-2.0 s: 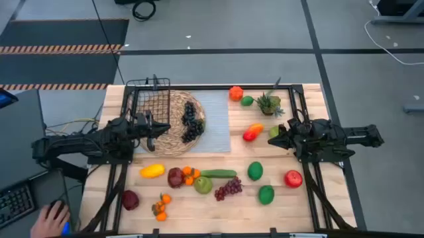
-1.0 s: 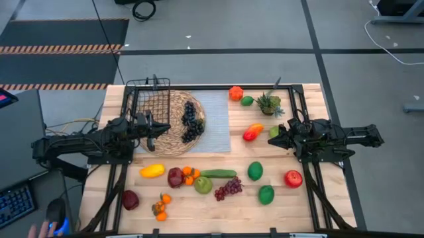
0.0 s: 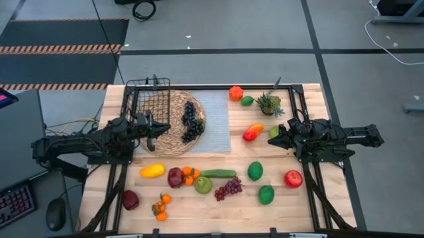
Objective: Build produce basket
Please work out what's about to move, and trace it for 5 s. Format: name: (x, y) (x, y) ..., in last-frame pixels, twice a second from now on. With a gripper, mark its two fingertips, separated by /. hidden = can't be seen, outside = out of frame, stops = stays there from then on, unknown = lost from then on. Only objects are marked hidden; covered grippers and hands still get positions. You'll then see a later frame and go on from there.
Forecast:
robot's left gripper: (171, 125)/(171, 127) (171, 125)/(171, 127) (167, 120)/(167, 121) (164, 113)/(165, 116) (176, 106)/(179, 116) (187, 112)/(190, 122) (190, 112)/(193, 122) (190, 111)/(193, 121) (190, 112)/(193, 122) (190, 117)/(192, 126) (192, 124)/(195, 133)
robot's right gripper: (268, 142)/(267, 142) (268, 142)/(267, 142) (268, 142)/(267, 142) (267, 140)/(267, 139) (267, 128)/(267, 127) (269, 123)/(269, 122) (278, 109)/(279, 103) (258, 99)/(264, 88) (237, 107)/(241, 97) (230, 112)/(234, 102) (223, 119)/(226, 108)

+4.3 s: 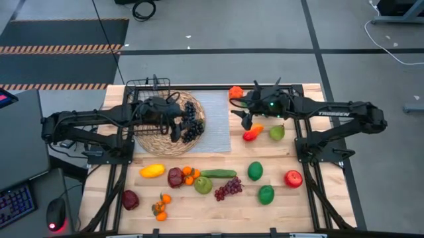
dark grape bunch with leaf: (193, 131) (193, 131) (193, 131) (193, 131) (193, 131) (193, 131) (193, 131) (193, 131) (193, 126) (191, 109) (181, 100)
robot's left gripper: (190, 115)/(193, 125) (191, 121)/(194, 130) (190, 125)/(192, 134) (188, 122)/(192, 131) (190, 126)/(194, 135) (189, 123)/(192, 133) (185, 123)/(188, 132) (182, 124)/(186, 133) (179, 123)/(183, 132) (176, 120)/(181, 128) (170, 113)/(174, 122)
robot's right gripper: (231, 112)/(235, 101) (229, 114)/(233, 103) (216, 125)/(219, 114) (209, 130)/(212, 120) (203, 133)/(206, 123) (192, 139)/(194, 129) (196, 134)/(199, 124) (199, 130)/(200, 126) (199, 126)/(199, 126) (196, 111)/(196, 110) (183, 104)/(184, 103)

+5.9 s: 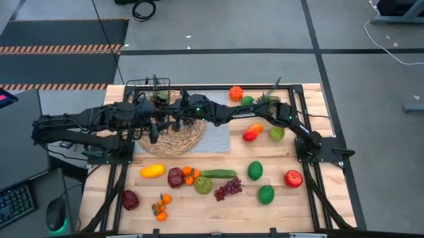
dark grape bunch with leaf: (160, 104) (154, 115) stops
robot's left gripper: (170, 113)/(173, 122) (170, 113)/(173, 123) (169, 114)/(173, 123) (169, 114)/(173, 123) (171, 115)/(175, 124) (176, 126)/(179, 135) (167, 147)/(169, 157) (156, 163)/(158, 173) (152, 166)/(155, 179) stops
robot's right gripper: (161, 108)/(162, 108) (163, 113)/(166, 104) (176, 113)/(180, 100) (198, 117)/(201, 105) (219, 118)/(224, 106) (228, 128)/(234, 118) (225, 133)/(230, 122) (225, 138)/(230, 126) stops

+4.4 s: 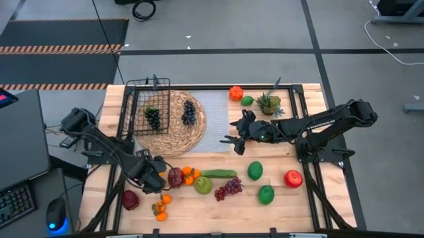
robot's left gripper: (151, 164)/(154, 178) (152, 164)/(156, 178) (149, 164)/(153, 177) (148, 166)/(152, 177) (146, 166)/(150, 176) (158, 140)/(164, 151) (157, 113)/(162, 123) (146, 99)/(153, 109) (141, 106)/(148, 117) stops
robot's right gripper: (226, 136)/(230, 125) (226, 137)/(230, 125) (226, 137)/(230, 126) (226, 137)/(230, 126) (226, 138)/(231, 126) (227, 139)/(231, 128) (228, 145)/(232, 133) (232, 151)/(236, 139) (234, 157)/(238, 145) stops

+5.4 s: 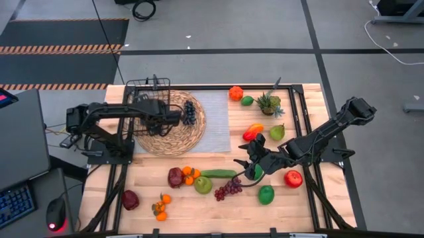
yellow mango: hidden hidden hidden (156, 96) hidden hidden (152, 108) (157, 106) (162, 109) stops
robot's left gripper: (143, 106)/(148, 118) (150, 104)/(156, 116) (150, 105)/(155, 117) (152, 88)/(160, 99) (152, 91)/(159, 103) (147, 95)/(150, 109) (140, 99)/(142, 111) (146, 98)/(149, 111) (157, 111)/(163, 124) (178, 151)/(183, 165) (181, 176)/(185, 191)
robot's right gripper: (234, 160)/(239, 147) (234, 159)/(239, 147) (234, 159)/(239, 146) (235, 160)/(239, 148) (236, 161)/(240, 149) (236, 161)/(240, 149) (236, 162)/(240, 150) (236, 159)/(241, 147) (235, 157)/(240, 145) (228, 150)/(233, 136) (229, 151)/(234, 138)

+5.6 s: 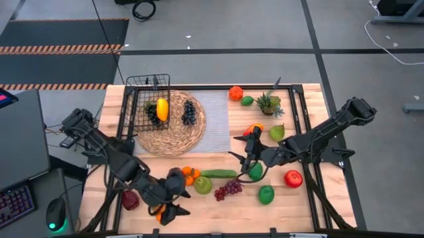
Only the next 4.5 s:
robot's left gripper: (191, 195)/(191, 211) (187, 176)/(192, 190) (185, 165)/(191, 178) (187, 167)/(192, 181) (186, 167)/(191, 179) (187, 167)/(190, 177) (187, 170)/(188, 172) (184, 164)/(184, 165) (170, 135)/(171, 135) (162, 111)/(162, 112)

